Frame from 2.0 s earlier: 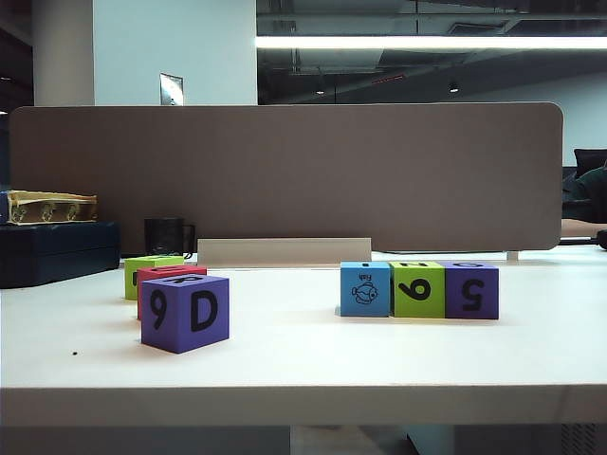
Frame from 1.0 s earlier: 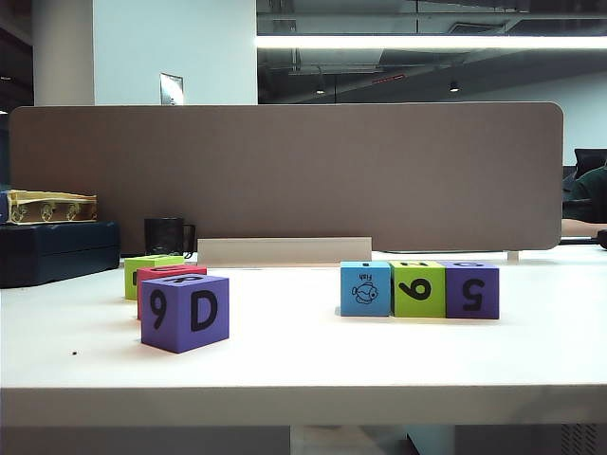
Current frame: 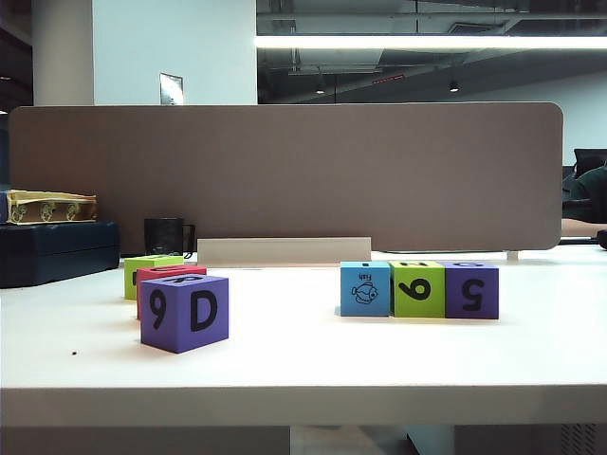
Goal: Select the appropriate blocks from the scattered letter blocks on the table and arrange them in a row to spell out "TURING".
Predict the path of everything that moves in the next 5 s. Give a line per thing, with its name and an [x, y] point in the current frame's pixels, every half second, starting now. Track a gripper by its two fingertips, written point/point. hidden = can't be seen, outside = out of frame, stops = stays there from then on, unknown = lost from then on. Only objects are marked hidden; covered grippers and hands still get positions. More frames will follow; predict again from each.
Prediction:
purple block marked R, 9 and D: [185, 312] [185, 312] [185, 312] [185, 312] [185, 312] [185, 312] [185, 312] [185, 312] [185, 312] [190, 308] [207, 294]
robot's left gripper: outside outside outside [22, 124]/[22, 124] [99, 129]/[100, 129] [152, 179]/[164, 173] [153, 221]/[201, 205] [151, 247]/[202, 235] [145, 295]/[205, 289] [163, 314]/[207, 312] [194, 300]/[234, 292]
robot's right gripper: outside outside [605, 21]/[605, 21] outside [551, 8]/[551, 8] [552, 30]/[552, 30] [539, 24]/[539, 24] [487, 11]/[487, 11] [483, 29]/[483, 29] [485, 32]/[485, 32] [487, 35]/[487, 35]

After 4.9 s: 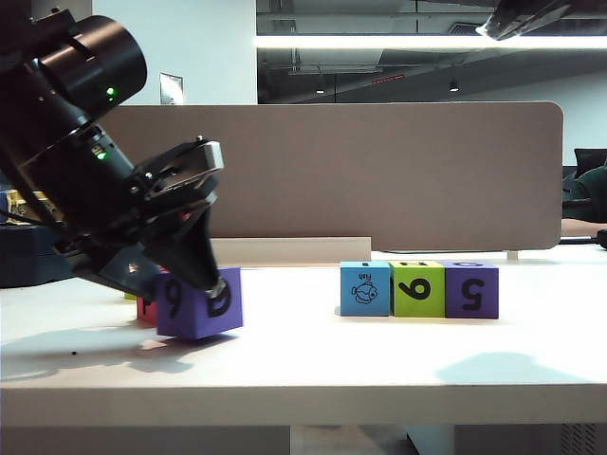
purple block marked R, 9 and D: [198, 302] [250, 253] [271, 243] [281, 267] [287, 284] [291, 287] stops
red block marked U and P: [172, 295] [172, 295] [172, 295] [172, 295] [172, 295] [172, 295] [172, 295] [172, 295] [172, 295] [172, 295] [186, 291]
robot's left gripper: [184, 304]/[223, 297] [237, 256]/[278, 247] [258, 243]/[299, 232] [268, 276]/[308, 264] [273, 290]/[314, 279] [268, 291]/[324, 275] [267, 257]/[322, 247] [177, 233]/[228, 235] [169, 227]/[217, 233] [144, 265]/[187, 280] [154, 286]/[183, 294]
robot's right gripper: [487, 35]/[487, 35] [488, 35]/[488, 35] [510, 58]/[510, 58] [510, 58]/[510, 58] [514, 62]/[514, 62] [514, 62]/[514, 62] [514, 63]/[514, 63] [515, 62]/[515, 62] [507, 54]/[507, 54] [513, 58]/[513, 58] [513, 59]/[513, 59]

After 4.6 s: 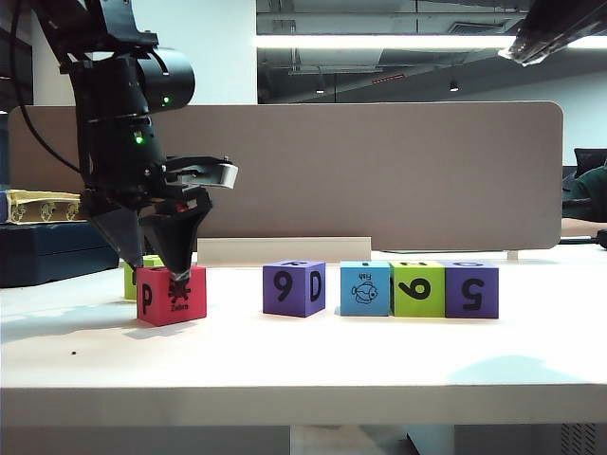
red block marked U and P: [172, 295] [190, 290] [207, 285] [215, 277] [229, 280] [232, 287] stops
green block marked T and L: [154, 278] [154, 278] [154, 278] [154, 278] [154, 278] [154, 278] [154, 278] [154, 278] [154, 278] [155, 273] [153, 254]
robot's left gripper: [142, 270]/[185, 284] [154, 285]/[186, 293] [196, 273]/[237, 267] [202, 267]/[241, 260] [211, 272]/[254, 259] [216, 246]/[263, 231] [155, 215]/[200, 214] [132, 238]/[187, 239] [133, 262]/[186, 266] [140, 270]/[176, 272] [130, 268]/[166, 269]
robot's right gripper: [513, 58]/[513, 58] [513, 58]/[513, 58] [508, 55]/[508, 55] [507, 54]/[507, 54] [511, 58]/[511, 58] [511, 58]/[511, 58] [511, 58]/[511, 58] [471, 47]/[471, 47] [468, 53]/[468, 53] stops

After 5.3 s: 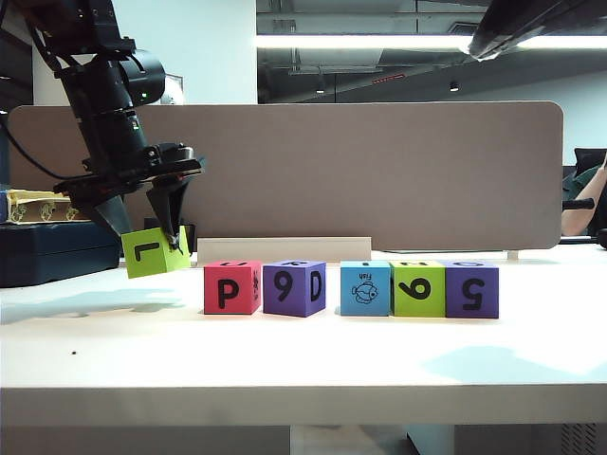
purple block marked R, 9 and D: [294, 288] [294, 288] [294, 288] [294, 288] [294, 288] [294, 288] [294, 288] [294, 288] [294, 288] [307, 288] [314, 288]
red block marked U and P: [232, 287] [232, 287] [232, 287] [232, 287] [232, 287] [232, 287] [232, 287] [232, 287] [238, 287] [255, 288] [264, 289]
green block marked T and L: [156, 251] [169, 260] [172, 277] [172, 285] [174, 287] [175, 287] [175, 287] [175, 287] [188, 287] [208, 288] [218, 289]
robot's left gripper: [138, 251]/[176, 246] [159, 261]/[198, 255] [154, 276]/[195, 270] [152, 283]/[195, 276] [149, 275]/[200, 267] [140, 221]/[183, 221] [131, 226]/[132, 227] [127, 280]/[129, 280] [153, 300]/[156, 300] [177, 298]/[180, 298] [194, 294]/[197, 293]
robot's right gripper: [468, 53]/[468, 53] [468, 53]/[468, 53] [468, 53]/[468, 53] [469, 53]/[469, 53] [469, 53]/[469, 53] [477, 61]/[477, 61] [493, 73]/[493, 73] stops

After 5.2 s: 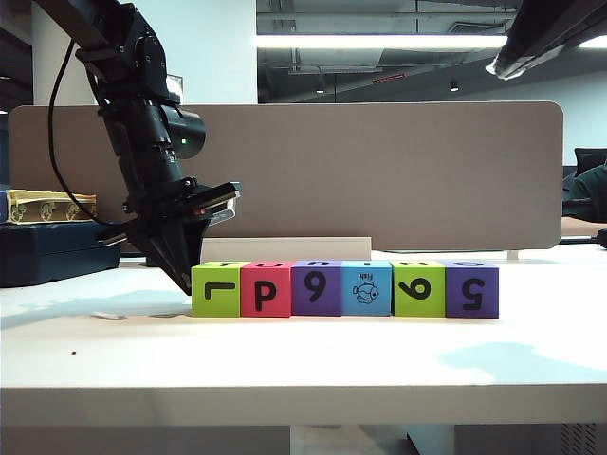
robot's left gripper: [194, 294]/[196, 293] [168, 252]/[170, 252] [278, 189]/[278, 188] [292, 107]/[293, 107] outside outside outside outside outside outside outside
robot's right gripper: [494, 75]/[494, 75] [494, 75]/[494, 75] [528, 84]/[528, 84] [537, 87]/[537, 87] stops

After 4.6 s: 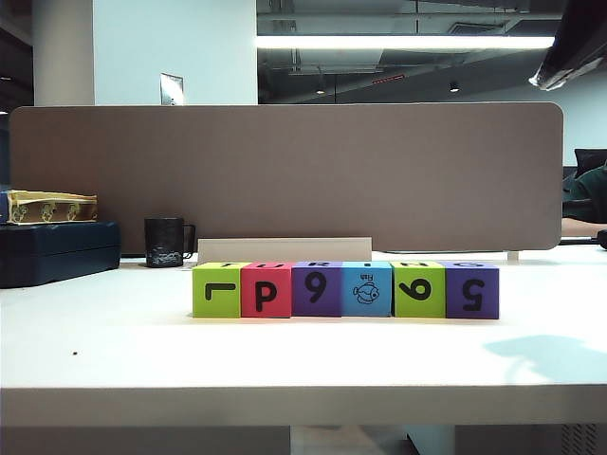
robot's right gripper: [537, 86]/[537, 86] [537, 86]/[537, 86] [537, 86]/[537, 86] [537, 86]/[537, 86] [537, 86]/[537, 86] [537, 86]/[537, 86] [539, 88]/[539, 88] outside outside outside outside

